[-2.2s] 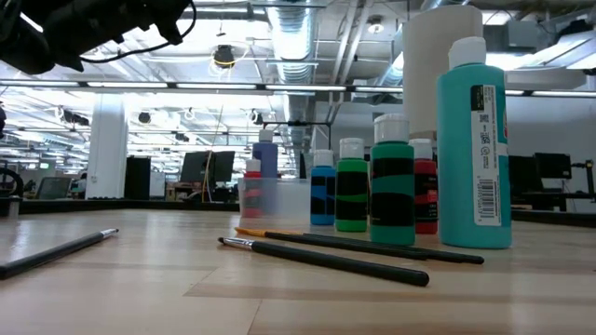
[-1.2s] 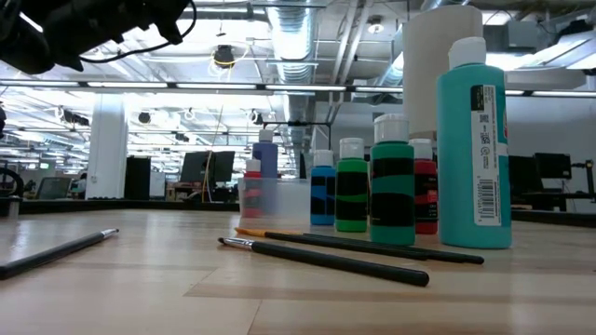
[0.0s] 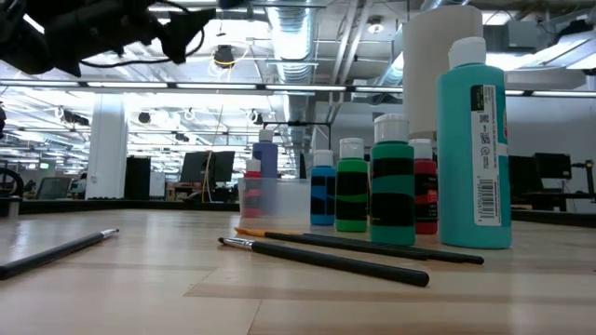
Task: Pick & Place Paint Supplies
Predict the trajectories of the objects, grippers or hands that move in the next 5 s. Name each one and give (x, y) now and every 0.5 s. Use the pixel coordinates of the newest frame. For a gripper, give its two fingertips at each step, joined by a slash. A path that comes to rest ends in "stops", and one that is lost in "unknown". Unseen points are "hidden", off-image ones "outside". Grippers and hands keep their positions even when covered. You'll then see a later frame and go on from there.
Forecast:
robot's left gripper: (214, 6)/outside (218, 75)/(204, 51) (212, 76)/(202, 59) (161, 26)/(160, 24) stops
robot's right gripper: outside (330, 100)/(332, 99) (317, 143)/(318, 141) (315, 152)/(315, 151) (319, 175)/(319, 174) (327, 176)/(326, 175) (328, 177)/(328, 175) (325, 178)/(325, 175) (320, 178)/(320, 175) (318, 177)/(319, 173) (297, 134)/(300, 133)

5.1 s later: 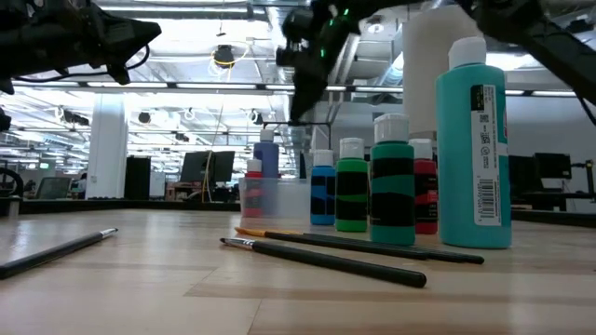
purple paint bottle: (265, 173) (266, 173) (266, 173) (267, 173) (270, 173) (272, 172) (276, 173) (280, 174) stops
robot's left gripper: (160, 29)/(160, 29) (160, 28)/(160, 28) (161, 32)/(161, 32) (163, 37)/(163, 37) (163, 38)/(163, 37) (163, 38)/(163, 38) (164, 41)/(163, 41) (164, 41)/(164, 41) (164, 41)/(164, 41) (164, 41)/(164, 41) (169, 53)/(169, 53)
robot's right gripper: (289, 116)/(292, 119) (264, 110)/(266, 113) (259, 114)/(263, 116) (259, 132)/(262, 134) (262, 134)/(265, 136) (267, 136)/(268, 137) (278, 138)/(279, 139) stops

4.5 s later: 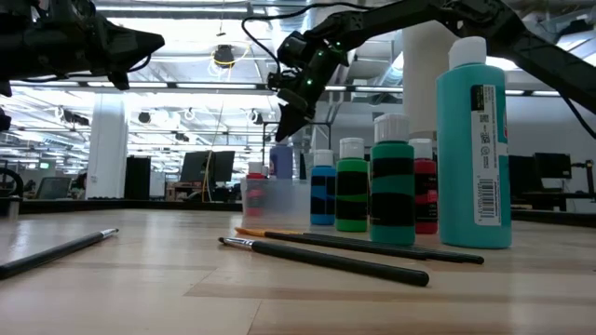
robot's left gripper: (164, 41)/(164, 41) (169, 53)/(169, 53) (156, 25)/(156, 25) (155, 25)/(155, 25) (163, 51)/(163, 51) (171, 73)/(171, 73) (175, 87)/(175, 87) (166, 60)/(166, 60) (152, 19)/(152, 19) stops
robot's right gripper: (277, 140)/(280, 141) (276, 141)/(280, 141) (281, 119)/(287, 121) (336, 114)/(340, 122) (339, 96)/(343, 106) (321, 134)/(325, 138) (318, 136)/(320, 142) (319, 136)/(320, 142) (318, 138)/(320, 143) (316, 148)/(318, 153) (317, 149)/(320, 154)

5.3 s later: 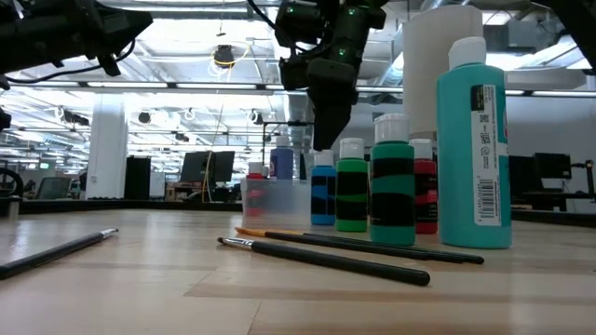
blue paint bottle with black stripes: (323, 188) (323, 188) (314, 169) (305, 151) (303, 149) (304, 152) (304, 155) (304, 139) (304, 119) (313, 66) (307, 111)
robot's right gripper: (317, 149)/(320, 154) (325, 164)/(327, 168) (320, 164)/(322, 167) (310, 140)/(311, 142) (302, 106)/(305, 108) (307, 119)/(311, 120) (307, 137)/(311, 138) (308, 150)/(311, 151) (308, 109)/(311, 110) (340, 10)/(341, 16) (297, 100)/(301, 103)

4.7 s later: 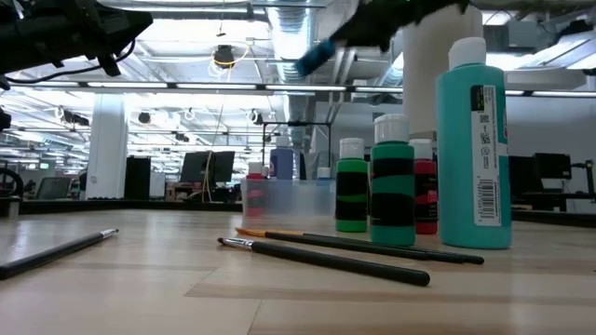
blue paint bottle with black stripes: (319, 56) (300, 147) (298, 185) (299, 189) stops
green paint bottle with black stripes: (351, 185) (351, 185) (351, 185) (351, 185) (351, 185) (351, 185) (351, 185) (351, 185) (351, 185) (351, 185) (340, 170)
robot's right gripper: (328, 40)/(330, 45) (302, 128)/(306, 130) (297, 169)/(301, 169) (300, 180)/(303, 180) (296, 180)/(301, 179) (296, 182)/(302, 181) (297, 153)/(305, 153) (338, 117)/(344, 122) (336, 104)/(340, 112) (335, 123)/(342, 130) (340, 152)/(349, 156)

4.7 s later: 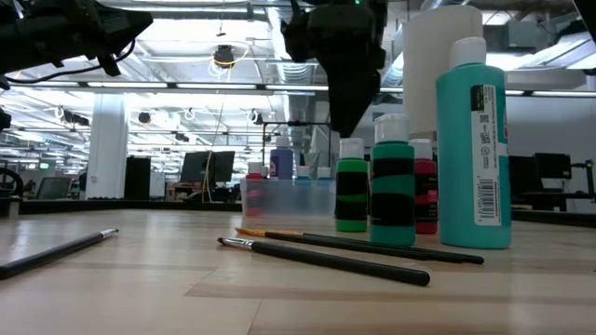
green paint bottle with black stripes: (351, 185) (332, 160) (313, 136) (294, 111) (296, 115) (300, 155) (297, 184) (312, 187) stops
robot's right gripper: (336, 131)/(344, 138) (342, 153)/(350, 157) (345, 155)/(349, 157) (296, 87)/(300, 91) (299, 95)/(305, 98) (300, 135)/(306, 136) (296, 165)/(302, 165) (308, 167)/(314, 166) (306, 168)/(312, 167) (300, 167)/(311, 166) (321, 118)/(332, 120)

